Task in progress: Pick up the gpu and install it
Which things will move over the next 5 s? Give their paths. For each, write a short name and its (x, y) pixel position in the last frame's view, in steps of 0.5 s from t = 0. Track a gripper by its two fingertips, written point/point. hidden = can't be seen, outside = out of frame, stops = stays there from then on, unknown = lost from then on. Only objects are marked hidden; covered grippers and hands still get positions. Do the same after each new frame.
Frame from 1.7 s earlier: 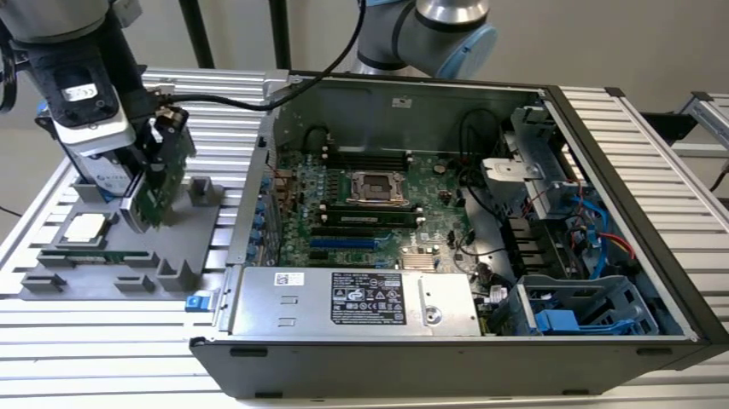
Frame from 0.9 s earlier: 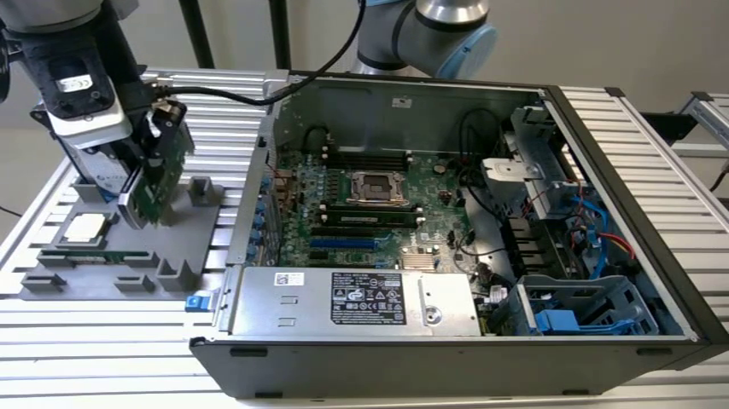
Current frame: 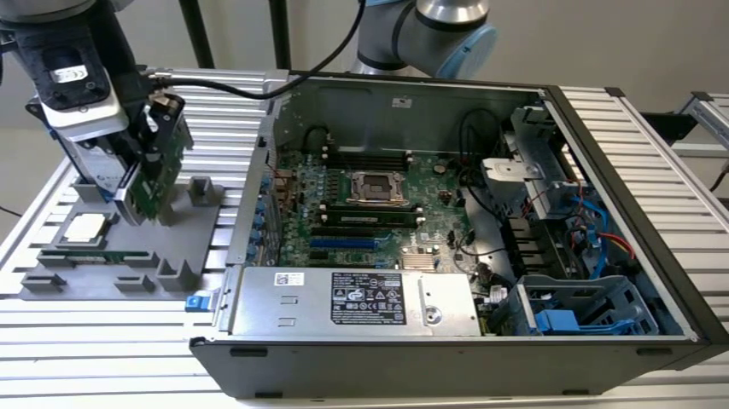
green GPU card: (153, 175) (151, 173) (150, 171) (150, 170) (150, 169) (149, 168) (149, 167) (148, 166) (146, 162) (145, 157) (142, 152)
gripper: (146, 174)/(146, 174) (145, 172)/(145, 172) (144, 170)/(144, 170) (143, 168)/(143, 168) (143, 167)/(143, 167) (143, 167)/(143, 167) (143, 167)/(143, 167) (142, 166)/(142, 166) (140, 162)/(140, 162) (138, 157)/(138, 157) (136, 153)/(136, 153)

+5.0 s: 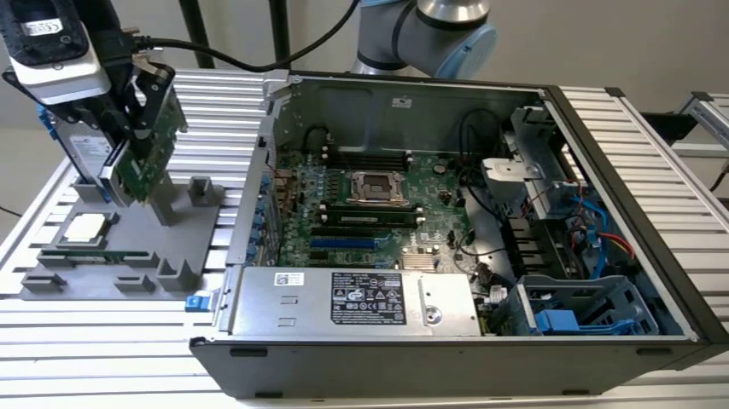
green GPU card: (142, 152) (141, 149) (140, 146) (138, 143) (137, 140) (135, 137) (134, 135) (133, 132) (131, 130) stops
gripper: (136, 153)/(136, 153) (134, 149)/(134, 149) (132, 145)/(132, 145) (131, 142)/(131, 142) (130, 140)/(130, 140) (128, 138)/(128, 138) (127, 136)/(127, 136) (126, 133)/(126, 133) (125, 131)/(125, 131) stops

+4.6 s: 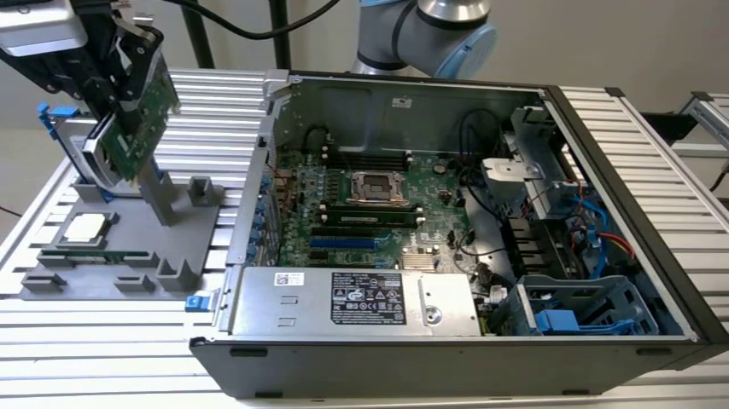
green GPU card: (131, 128) (129, 125) (129, 123) (129, 123) (130, 123) (133, 123) (136, 123) (139, 124) (142, 124) stops
gripper: (124, 128)/(124, 128) (122, 126)/(122, 126) (121, 123)/(121, 123) (121, 123)/(121, 123) (123, 123)/(123, 123) (126, 123)/(126, 123) (129, 123)/(129, 123) (132, 123)/(132, 123) (135, 123)/(135, 123) stops

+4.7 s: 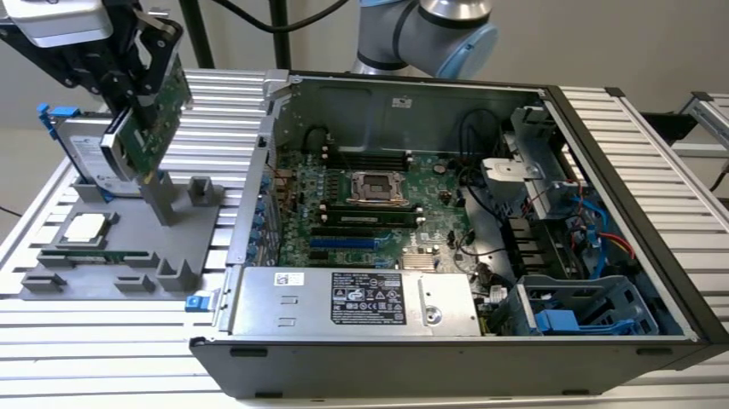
green GPU card: (146, 124) (149, 125) (151, 125) (154, 125) (156, 126) (159, 126) stops
gripper: (139, 123)/(139, 123) (142, 123)/(142, 123) (145, 123)/(145, 123) (148, 123)/(148, 123) (151, 123)/(151, 123) (154, 123)/(154, 123) stops

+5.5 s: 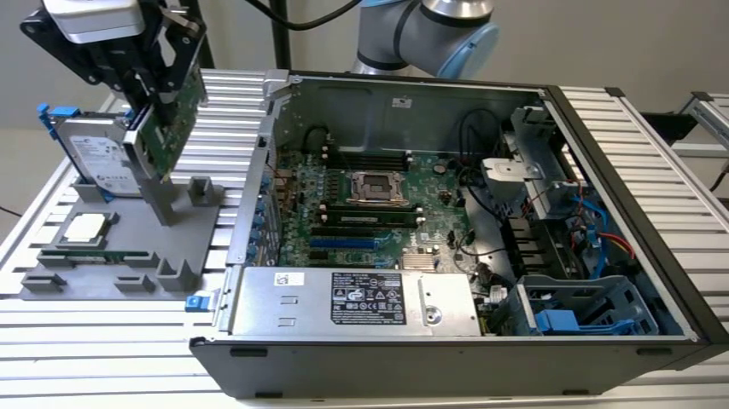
green GPU card: (164, 125) (167, 125) (170, 125) (171, 125) (172, 125) (175, 125) (179, 125) (183, 125) (188, 125) (193, 125) (198, 125)
gripper: (159, 120)/(159, 120) (162, 120)/(162, 120) (165, 120)/(165, 120) (166, 119)/(166, 119) (167, 119)/(167, 119) (170, 119)/(170, 119) (175, 119)/(175, 119) (179, 119)/(179, 119) (185, 118)/(185, 118) (190, 118)/(190, 118) (196, 118)/(196, 118)

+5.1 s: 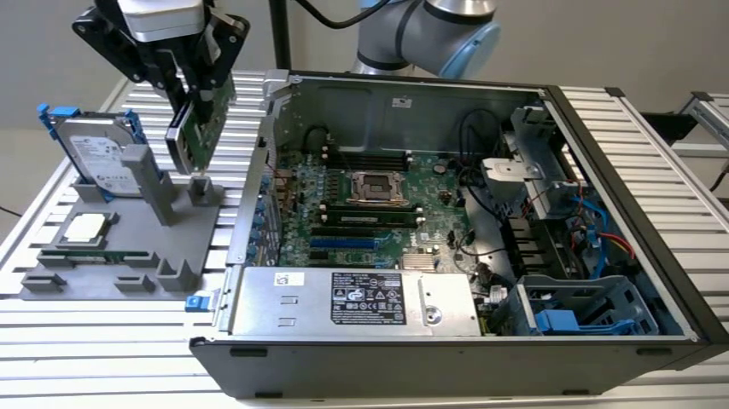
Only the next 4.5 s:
green GPU card: (199, 125) (205, 125) (210, 125) (215, 125) (220, 125) (225, 125) (230, 125) (235, 125) (240, 125) (245, 125)
gripper: (197, 118)/(197, 118) (202, 117)/(202, 117) (207, 117)/(207, 117) (213, 117)/(213, 117) (218, 117)/(218, 117) (224, 116)/(224, 116) (230, 116)/(230, 116) (235, 116)/(235, 116) (241, 116)/(241, 116) (246, 115)/(246, 115)

